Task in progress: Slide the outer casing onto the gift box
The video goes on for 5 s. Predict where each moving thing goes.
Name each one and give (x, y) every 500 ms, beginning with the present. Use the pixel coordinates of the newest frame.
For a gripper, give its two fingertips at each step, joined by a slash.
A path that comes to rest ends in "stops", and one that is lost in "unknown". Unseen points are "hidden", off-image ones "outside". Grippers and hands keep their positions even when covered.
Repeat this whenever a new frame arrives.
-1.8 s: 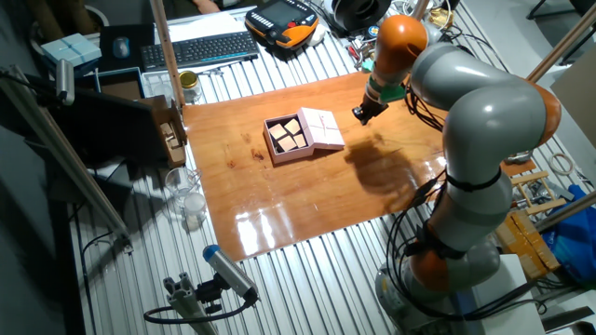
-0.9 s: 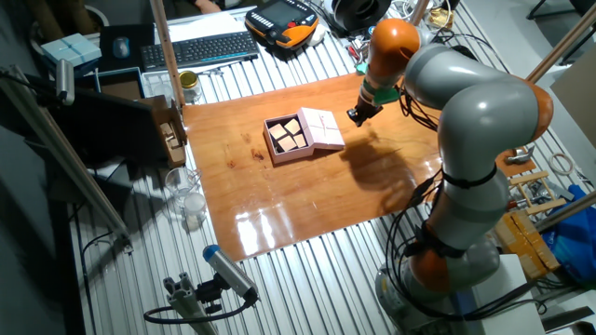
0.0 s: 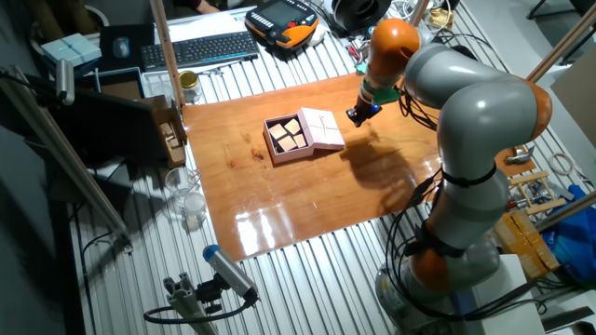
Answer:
gripper: (355, 124)/(355, 124) (355, 124)/(355, 124) (356, 124)/(356, 124) (353, 124)/(353, 124) (353, 125)/(353, 125) (351, 128)/(351, 128) (349, 128)/(349, 128) (348, 128)/(348, 128) (345, 130)/(345, 130) stops

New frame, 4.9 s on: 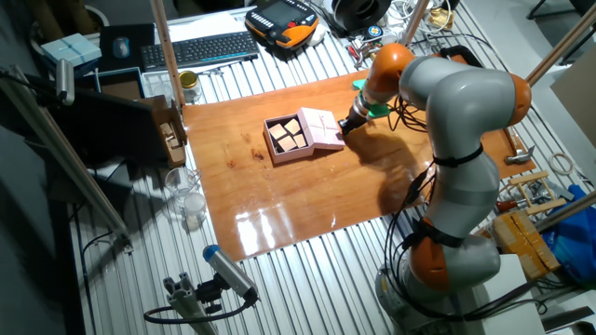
gripper: (342, 132)/(342, 132) (340, 133)/(340, 133) (339, 132)/(339, 132) (337, 133)/(337, 133) (336, 133)/(336, 133) (335, 133)/(335, 133) (334, 134)/(334, 134) (332, 134)/(332, 134) stops

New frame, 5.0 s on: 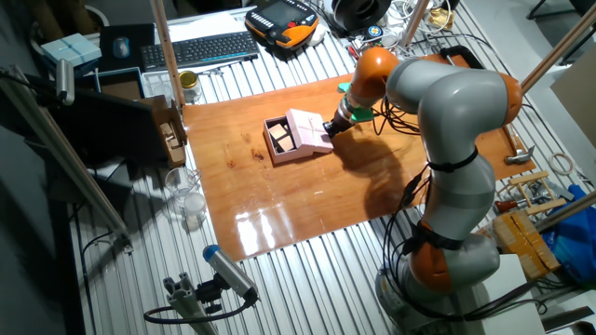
pink gift box lid: (309, 131) (308, 131) (306, 131) (305, 130) (303, 130) (301, 130) (299, 131) (297, 132) stops

